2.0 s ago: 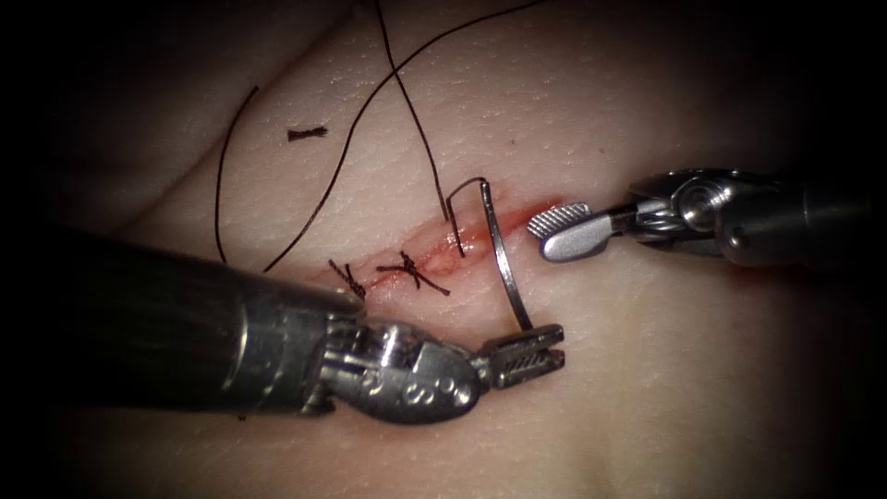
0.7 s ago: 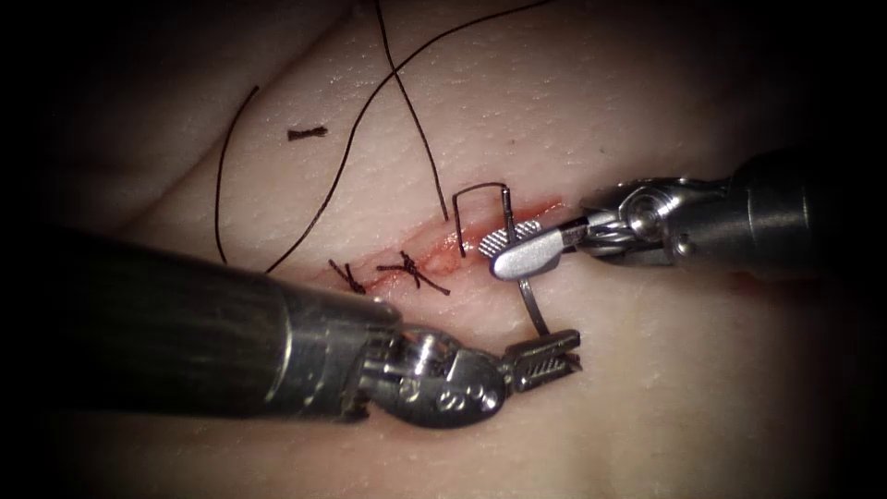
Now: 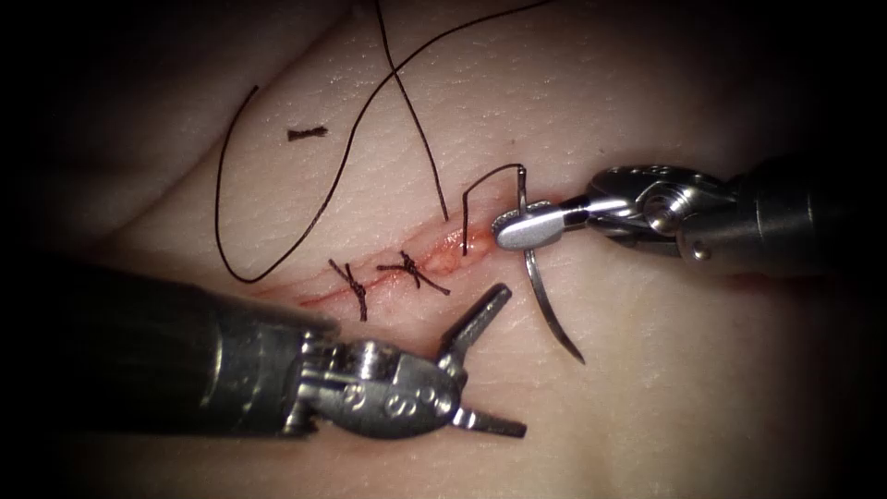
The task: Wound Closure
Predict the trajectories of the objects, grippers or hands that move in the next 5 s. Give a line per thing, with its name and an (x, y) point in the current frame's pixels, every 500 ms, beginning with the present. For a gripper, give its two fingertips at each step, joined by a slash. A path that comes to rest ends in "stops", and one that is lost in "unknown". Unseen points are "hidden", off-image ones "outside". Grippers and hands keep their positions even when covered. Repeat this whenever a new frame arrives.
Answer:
curved metal suture needle: (536, 272) (521, 269) (504, 261) (502, 260) (499, 259) (475, 227) (462, 204) (455, 215) (453, 234) stops
long black suture thread: (371, 128) (370, 128) (369, 126) (354, 120) (340, 114) (333, 111) (338, 109) (348, 109) (376, 107) (409, 107) (416, 108)
left gripper: (504, 290)/(524, 431) (468, 302)/(471, 315) (475, 269)/(478, 281) (472, 259)/(473, 268) (468, 248)/(467, 255) (460, 256)/(456, 266) (452, 255)/(441, 277) (448, 254)/(439, 276) (441, 250)/(437, 275) (439, 254)/(442, 284) (459, 287)/(463, 310)
right gripper: (493, 227)/(498, 240) (478, 207)/(482, 225) (462, 190)/(466, 211) (461, 188)/(464, 211) (460, 186)/(463, 212) (443, 152)/(446, 179) (437, 130)/(437, 155) (434, 143)/(434, 169) (433, 168)/(432, 193) (445, 178)/(445, 203) (439, 173)/(440, 198)

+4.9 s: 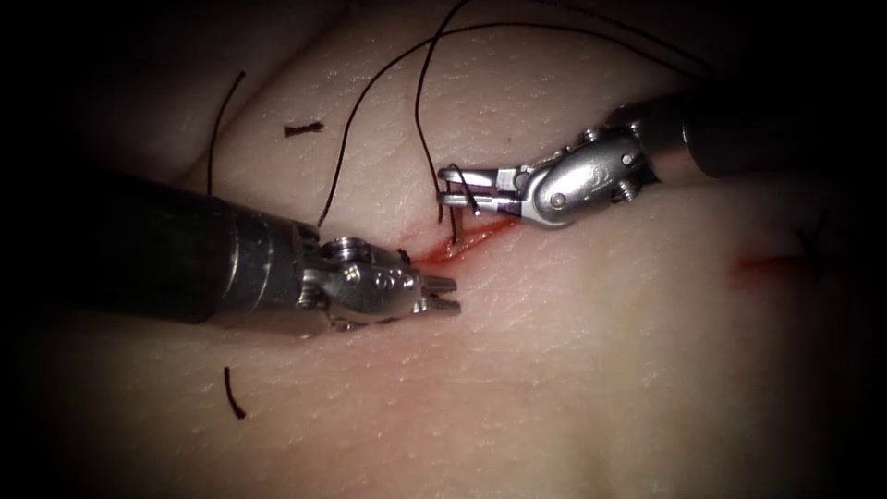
curved metal suture needle: (459, 236) (462, 237) (460, 237) (455, 236) (450, 236) (452, 237) (452, 234) (453, 240) (455, 245) (456, 249) (456, 261)
long black suture thread: (416, 108) (418, 108) (417, 108) (415, 109) (413, 109) (412, 111) (413, 109) (409, 111) (410, 111) (407, 108) (396, 122)
left gripper: (456, 284)/(460, 308) (471, 299)/(474, 319) (476, 307)/(479, 325) (476, 311)/(478, 327) (475, 315)/(477, 330) (471, 315)/(473, 330) (474, 319)/(475, 333) (474, 319)/(475, 333) (477, 326)/(478, 338) (478, 331)/(480, 342) (480, 333)/(480, 345)
right gripper: (439, 173)/(439, 198) (439, 174)/(441, 198) (435, 172)/(437, 196) (428, 167)/(429, 191) (421, 162)/(421, 187) (420, 166)/(421, 191) (420, 158)/(421, 183) (416, 164)/(417, 189) (413, 172)/(413, 194) (412, 179)/(412, 200) (409, 209)/(410, 229)

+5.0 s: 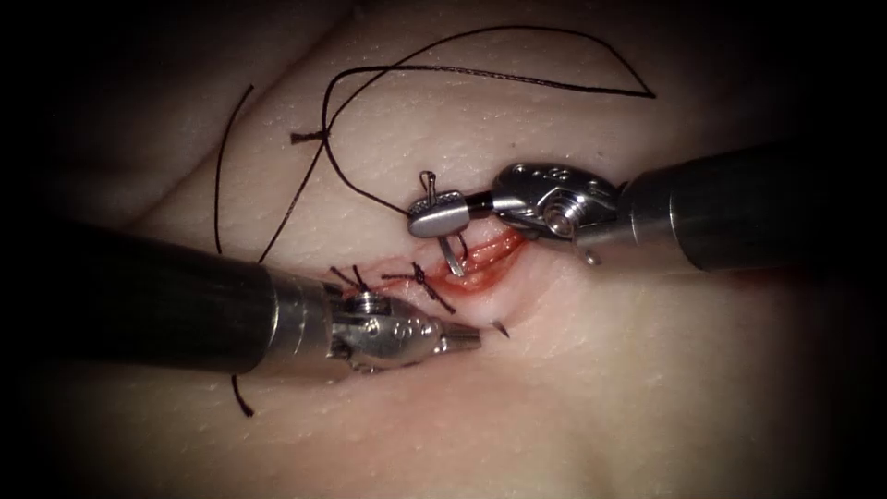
curved metal suture needle: (456, 261) (468, 278) (478, 288) (477, 273) (464, 256) (451, 239) (454, 254) (466, 288) (479, 323) (458, 337) (414, 337)
long black suture thread: (396, 122) (413, 137) (426, 147) (425, 140) (413, 132) (401, 125) (400, 129) (407, 140) (413, 151) (412, 150) (405, 141)
left gripper: (480, 333)/(480, 345) (474, 330)/(474, 344) (471, 324)/(472, 343) (478, 303)/(485, 343) (492, 295)/(498, 327) (506, 287)/(510, 311) (514, 297)/(518, 319) (517, 318)/(521, 342) (521, 339)/(524, 365) (497, 363)/(500, 392) (453, 388)/(457, 423)
right gripper: (409, 209)/(410, 229) (426, 236)/(429, 254) (443, 253)/(448, 274) (462, 231)/(471, 268) (477, 220)/(489, 259) (493, 209)/(507, 250) (502, 215)/(518, 261) (506, 231)/(525, 285) (511, 247)/(532, 309) (491, 250)/(510, 318) (455, 244)/(467, 316)

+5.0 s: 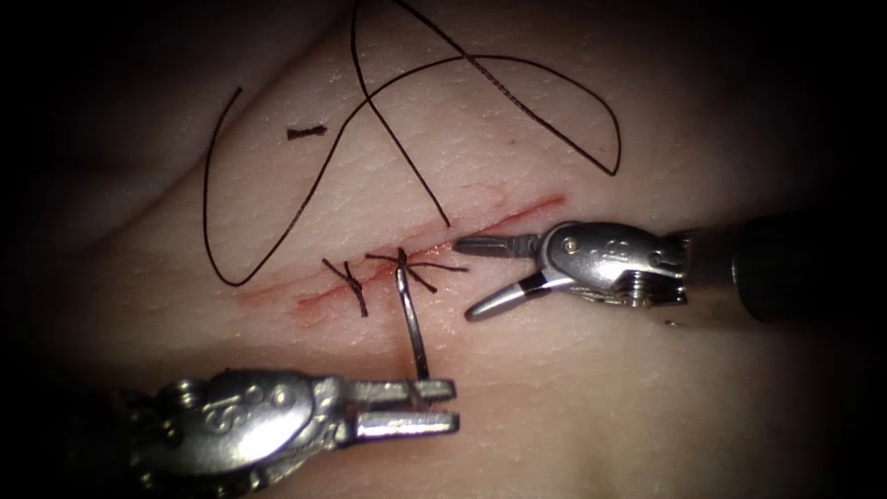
curved metal suture needle: (414, 337) (419, 347) (414, 346) (370, 314) (299, 332) (183, 359) (163, 353) (142, 346) (135, 330) (154, 314) (118, 296)
long black suture thread: (405, 141) (413, 154) (421, 169) (426, 193) (419, 212) (403, 200) (395, 197) (386, 193) (384, 194) (381, 223) (364, 199)
left gripper: (453, 388)/(457, 423) (453, 402)/(459, 438) (439, 406)/(446, 443) (372, 380)/(381, 416) (302, 407)/(312, 444) (180, 442)/(192, 481) (156, 436)/(171, 476) (132, 430)/(149, 470) (128, 410)/(145, 448) (152, 394)/(168, 429) (116, 371)/(132, 404)
right gripper: (455, 244)/(467, 316) (445, 264)/(451, 302) (451, 286)/(451, 297) (498, 327)/(500, 340) (481, 376)/(483, 404) (465, 306)/(471, 385) (467, 306)/(471, 361) (469, 306)/(471, 338) (480, 329)/(480, 342) (465, 446)/(465, 461) (487, 337)/(489, 415)

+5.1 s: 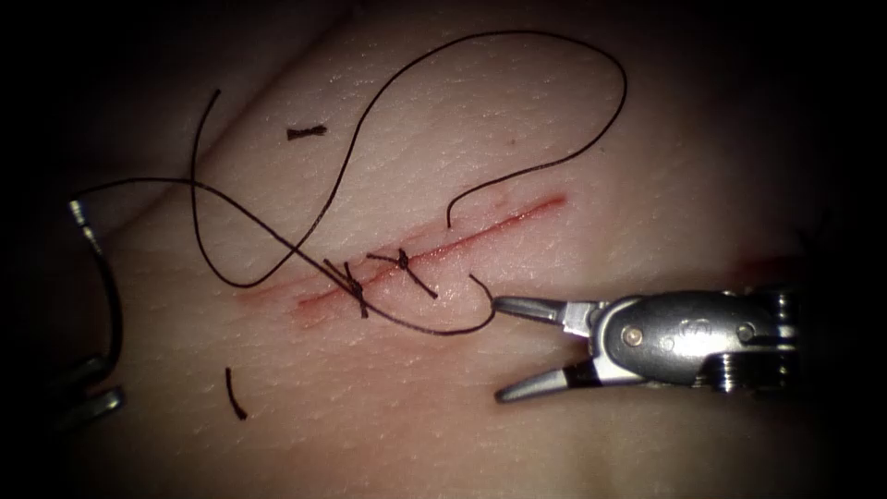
curved metal suture needle: (108, 291) (85, 288) (62, 286) (67, 285) (90, 287) (78, 288) (66, 288) hidden hidden hidden hidden
long black suture thread: (360, 191) (357, 185) (353, 180) (345, 194) (342, 222) (355, 223) (369, 224) (361, 215) (348, 204) (335, 192) (329, 193)
left gripper: (107, 366)/(122, 398) (81, 364)/(96, 394) (54, 362)/(71, 390) (60, 360)/(77, 390) (87, 362)/(104, 393) (73, 365)/(89, 394) (58, 368)/(75, 396) outside outside outside outside
right gripper: (493, 304)/(496, 398) (484, 301)/(486, 365) (474, 299)/(475, 332) (473, 352)/(473, 367) (487, 413)/(487, 441) (501, 362)/(501, 420) (515, 311)/(515, 399) (504, 287)/(504, 376) (487, 269)/(485, 353) (469, 252)/(467, 329) (480, 294)/(479, 334)

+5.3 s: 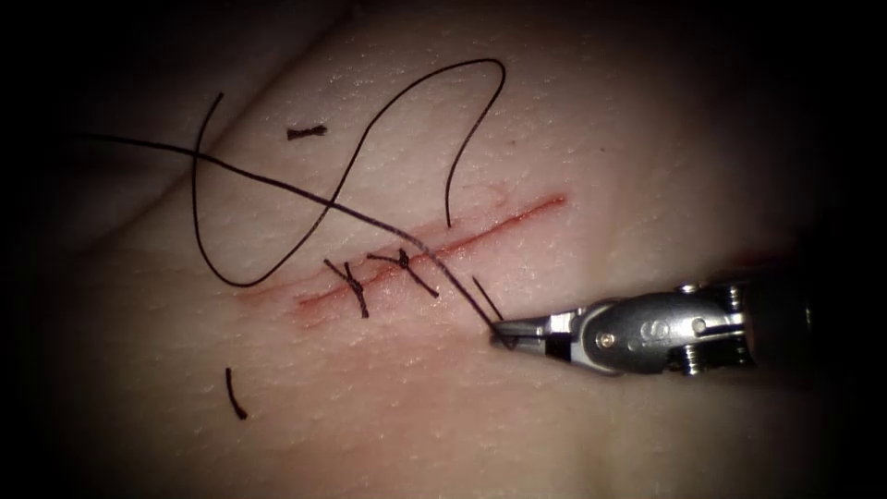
long black suture thread: (326, 195) (330, 275) (306, 289) (298, 291) (298, 291) (298, 291) (301, 291) (309, 290) (317, 289) (323, 288) (326, 288)
left gripper: outside outside (6, 265)/(17, 289) (12, 289)/(26, 314) (15, 296)/(29, 321) (17, 297)/(31, 322) (17, 299)/(31, 324) stops
right gripper: (491, 328)/(491, 341) (460, 485)/(460, 497) outside (512, 407)/(512, 471) (509, 281)/(511, 364) (468, 271)/(471, 321) (476, 305)/(476, 329) (501, 333)/(503, 382) (526, 360)/(529, 435) (529, 340)/(532, 426) (502, 248)/(502, 323)

